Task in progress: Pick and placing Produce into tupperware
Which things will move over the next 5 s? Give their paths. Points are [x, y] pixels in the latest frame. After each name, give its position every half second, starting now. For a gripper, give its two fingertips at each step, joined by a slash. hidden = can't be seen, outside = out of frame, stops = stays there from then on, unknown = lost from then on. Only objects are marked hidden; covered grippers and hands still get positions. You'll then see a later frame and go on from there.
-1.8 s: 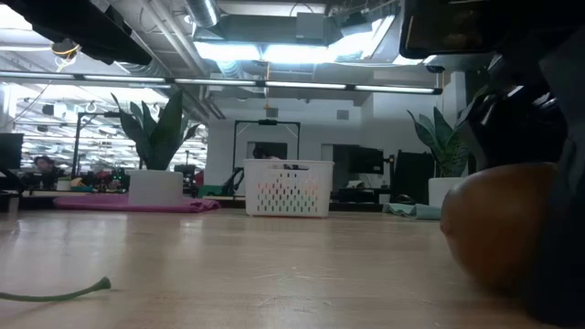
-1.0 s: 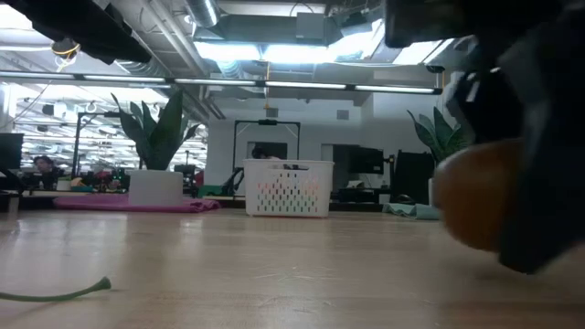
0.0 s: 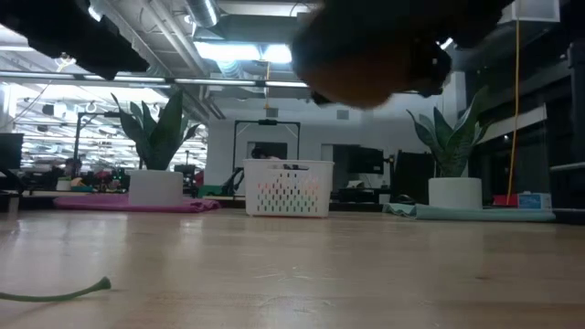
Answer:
brown kiwi: [355, 64] [336, 44] [333, 90] [330, 114] [325, 122] [315, 127] [289, 135] [282, 139] [285, 146] [286, 154] [285, 173]
robot's left gripper: [145, 65]/[136, 58] [138, 56]/[128, 50] [166, 91]/[165, 90] [193, 102]/[193, 102] [198, 111]/[197, 110] [195, 120]/[195, 119] stops
robot's right gripper: [302, 76]/[319, 108] [279, 18]/[289, 63] [295, 75]/[303, 99] [298, 107]/[317, 118] [298, 117]/[320, 123] [293, 125]/[311, 132] [262, 130]/[280, 136] [262, 145]/[278, 148] [264, 145]/[278, 150] [267, 155]/[281, 159] [267, 155]/[283, 160]

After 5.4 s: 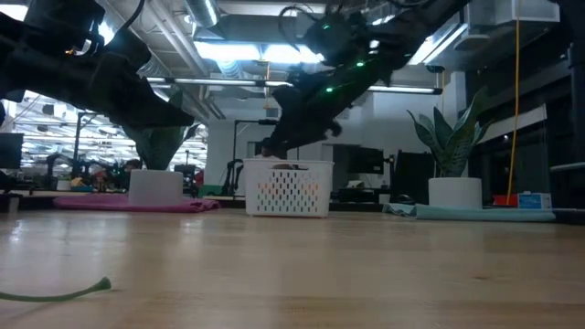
robot's left gripper: [194, 122]/[194, 121] [190, 117]/[190, 116] [167, 96]/[166, 96] [136, 85]/[136, 85] [123, 38]/[114, 32] [63, 63]/[38, 50] outside [57, 92]/[22, 70] [74, 106]/[22, 67] outside outside
robot's right gripper: [270, 146]/[285, 149] [329, 94]/[337, 103] [380, 85]/[372, 98] [390, 75]/[377, 92] [390, 76]/[377, 92] [392, 87]/[378, 101] [394, 97]/[380, 111] [395, 104]/[381, 116] [396, 106]/[381, 118] [397, 113]/[383, 125] [397, 140]/[383, 148]

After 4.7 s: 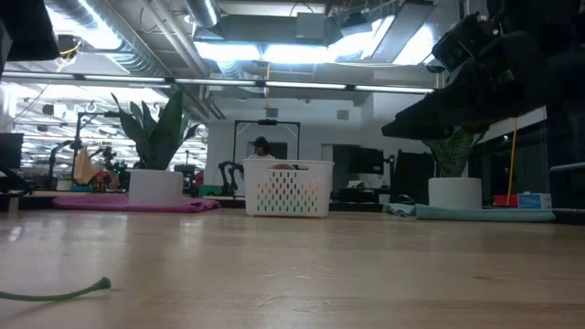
red cherry with green stem: [27, 289] [27, 289] [24, 284] [16, 272] [13, 266] [13, 264] [16, 255] [17, 255] [20, 254] [17, 253] [71, 176]
robot's left gripper: outside outside [7, 204]/outside [6, 204]/outside [3, 205]/outside outside [22, 277]/outside [21, 278]/outside [6, 284]/outside outside [58, 201]/[24, 206]
robot's right gripper: [397, 124]/[384, 135] [396, 141]/[382, 149] [395, 138]/[381, 146] stops

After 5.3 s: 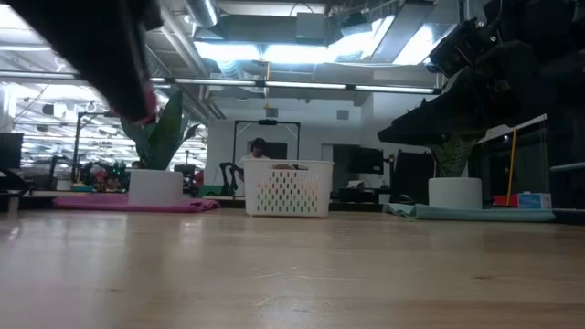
red cherry with green stem: [137, 102] [237, 97] [328, 85] [310, 77] [304, 78] [325, 146] [378, 212] [414, 216] [406, 215] [411, 216] [413, 216]
robot's left gripper: [143, 122]/[134, 119] [246, 119]/[249, 116] [343, 93]/[352, 86] [318, 50]/[319, 37] [315, 79]/[317, 70] [318, 98]/[323, 91] [318, 105]/[318, 105] [315, 97]/[318, 94] [297, 102]/[297, 99] stops
robot's right gripper: [393, 132]/[380, 141] [391, 125]/[378, 134] [396, 94]/[381, 110] [454, 70]/[428, 87] [454, 72]/[428, 90] [454, 73]/[428, 91] [454, 80]/[428, 96] [448, 116]/[427, 133] [417, 171]/[406, 172] [441, 170]/[430, 164] [438, 175]/[428, 169]

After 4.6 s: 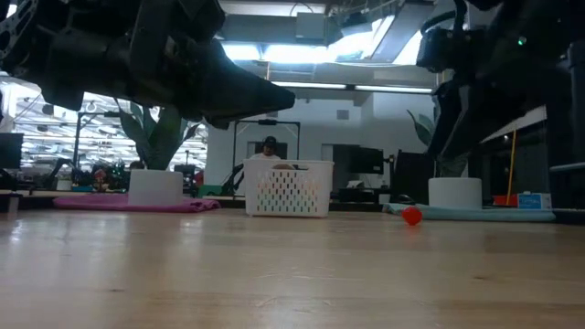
red cherry with green stem: [412, 216] [413, 216] [414, 216] [415, 216] [416, 217] [418, 217] [419, 217] [406, 199] [387, 136] [364, 96] [385, 91]
robot's left gripper: [293, 100]/[293, 99] [292, 103]/[292, 102] [287, 124]/[287, 121] [287, 125]/[286, 121] [287, 124]/[287, 122] [287, 123]/[287, 123] [287, 124]/[287, 123] [287, 124]/[287, 122] [288, 123]/[287, 120] [291, 110]/[290, 109] [246, 77]/[246, 77]
robot's right gripper: [446, 163]/[433, 158] [433, 178]/[424, 173] [429, 213]/[413, 203] [432, 238]/[412, 224] [432, 238]/[413, 228] [428, 237]/[415, 231] [425, 236]/[417, 232] [418, 227]/[413, 225] [387, 148]/[384, 150] [360, 99]/[359, 103] [379, 91]/[376, 97]

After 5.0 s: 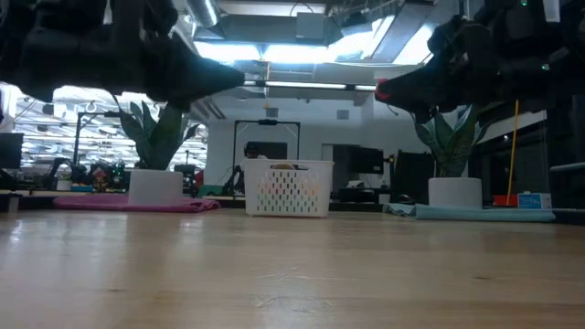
red cherry with green stem: [385, 91] [377, 92] [334, 104] [304, 116] [300, 132] [303, 134] [303, 138] [298, 154] [295, 166] [296, 172] [296, 177]
robot's left gripper: [246, 77]/[246, 77] [235, 100]/[236, 99] [236, 103]/[236, 103] [235, 105]/[236, 104] [235, 108]/[237, 106] [234, 109]/[236, 107] [235, 108]/[236, 108] [234, 115]/[234, 115] [233, 115]/[234, 114] [232, 115]/[234, 113] [231, 110]/[233, 108]
robot's right gripper: [379, 91]/[376, 97] [374, 94]/[374, 99] [330, 105]/[332, 108] [295, 119]/[299, 121] [299, 147]/[304, 150] [301, 136]/[305, 137] [297, 132]/[301, 134] [290, 168]/[294, 168] [288, 164]/[293, 165] [287, 163]/[293, 164] [287, 157]/[297, 159]

